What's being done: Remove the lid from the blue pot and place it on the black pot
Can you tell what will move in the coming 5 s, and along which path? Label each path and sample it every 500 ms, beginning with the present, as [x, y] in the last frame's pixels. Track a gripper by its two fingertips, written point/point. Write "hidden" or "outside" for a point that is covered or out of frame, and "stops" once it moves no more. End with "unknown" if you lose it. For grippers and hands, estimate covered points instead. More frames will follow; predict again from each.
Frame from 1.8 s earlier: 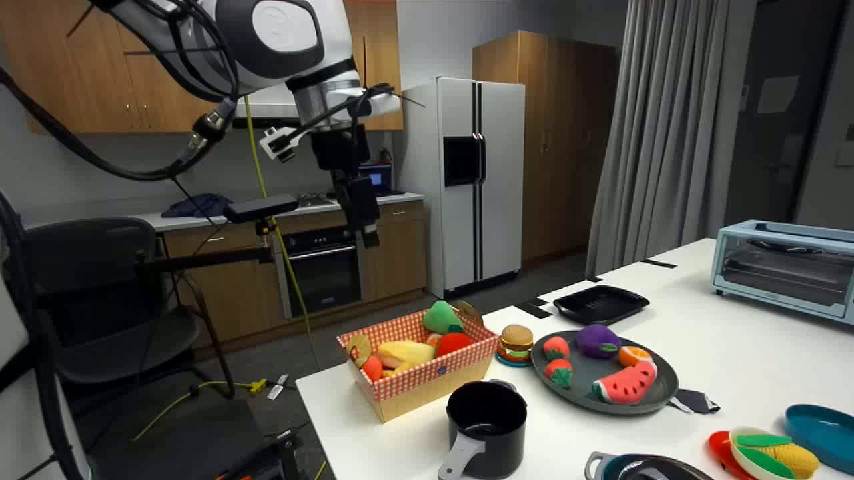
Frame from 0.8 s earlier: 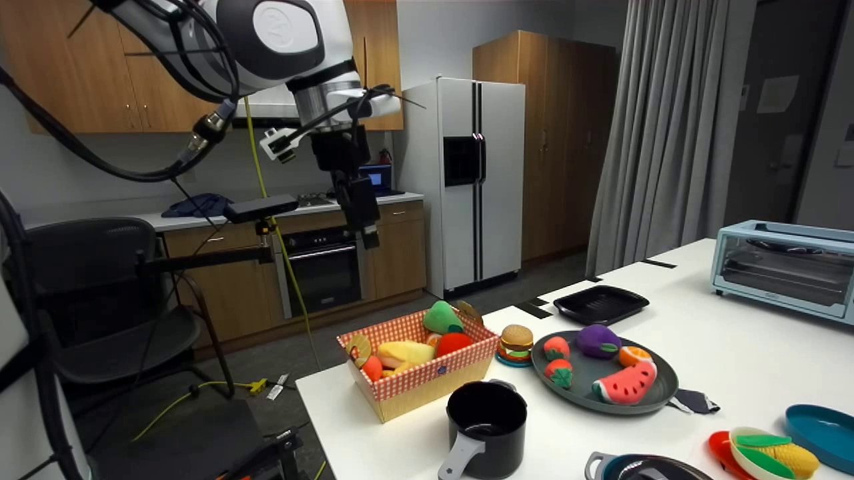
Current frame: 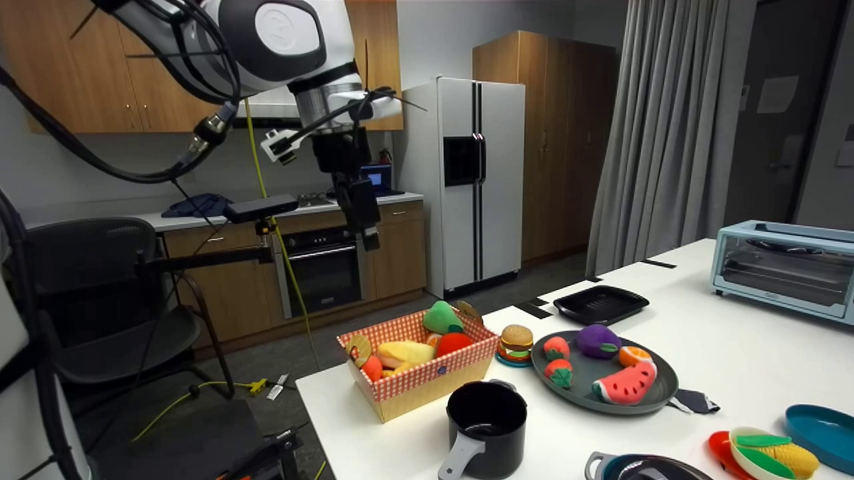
gripper: [373, 247]/[358, 233] [378, 255]/[363, 240] [397, 261]/[380, 246] [431, 269]/[412, 253] [473, 278]/[451, 262] [512, 300]/[486, 281] [533, 324]/[505, 302] [562, 345]/[530, 319] [603, 372]/[565, 340] [650, 391]/[601, 353] [661, 415]/[605, 373]

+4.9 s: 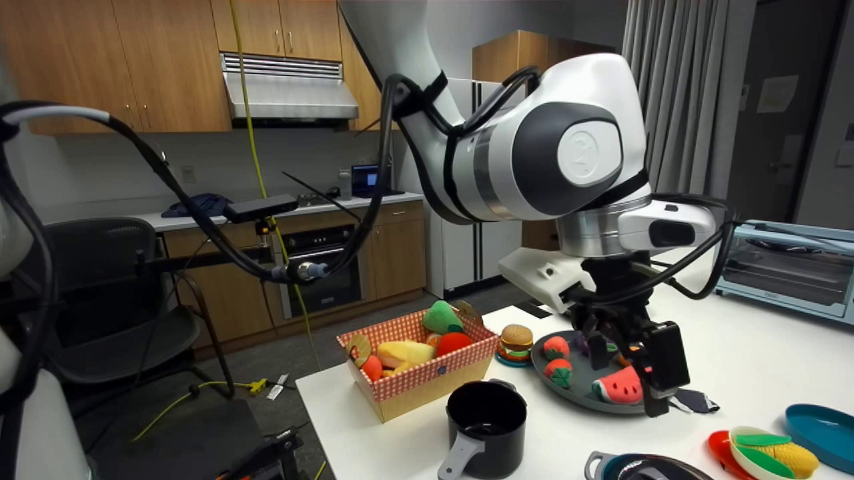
gripper: [655, 410]/[602, 369] [676, 433]/[608, 388] [660, 449]/[583, 403] [667, 430]/[583, 394] [652, 403]/[571, 379] [680, 407]/[592, 386] [683, 418]/[595, 399] [692, 429]/[603, 413] [702, 444]/[612, 430] [699, 457]/[612, 448] [705, 469]/[619, 465]

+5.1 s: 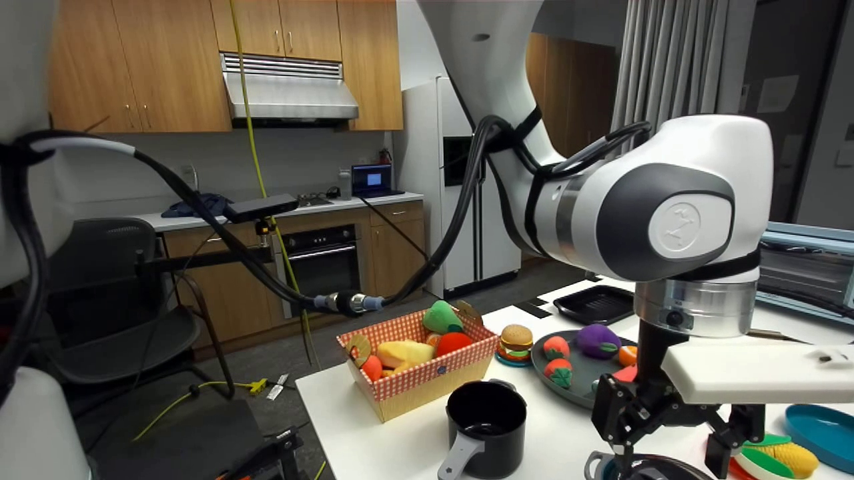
glass pot lid with grey handle: [659, 477] [659, 477] [661, 477] [665, 476] [645, 461] [594, 428] [542, 395] [485, 388] [466, 387] [467, 383] [476, 381]
gripper: [712, 473]/[627, 472] outside outside outside [689, 460]/[677, 463] [664, 390]/[653, 393] [560, 382]/[549, 382] [489, 382]/[479, 381] [470, 382]/[461, 380] [472, 378]/[463, 377] [481, 373]/[472, 372]

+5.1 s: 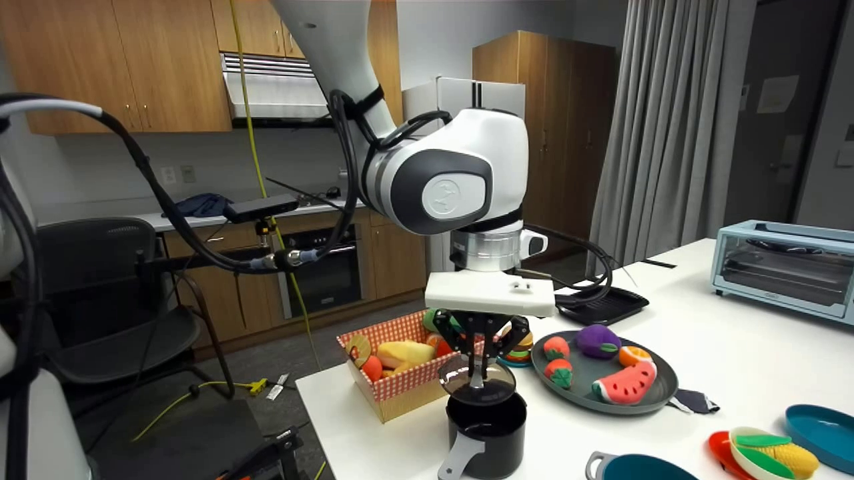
glass pot lid with grey handle: [478, 381] [484, 392] [488, 403] stops
gripper: [482, 374]/[473, 373] [494, 384]/[484, 382] [493, 397]/[484, 395] [488, 407]/[472, 405] [505, 408]/[454, 401] [510, 404]/[448, 395] [517, 374]/[457, 360] [539, 343]/[480, 325] [554, 329]/[497, 304] [560, 296]/[507, 272] [553, 292]/[502, 268]

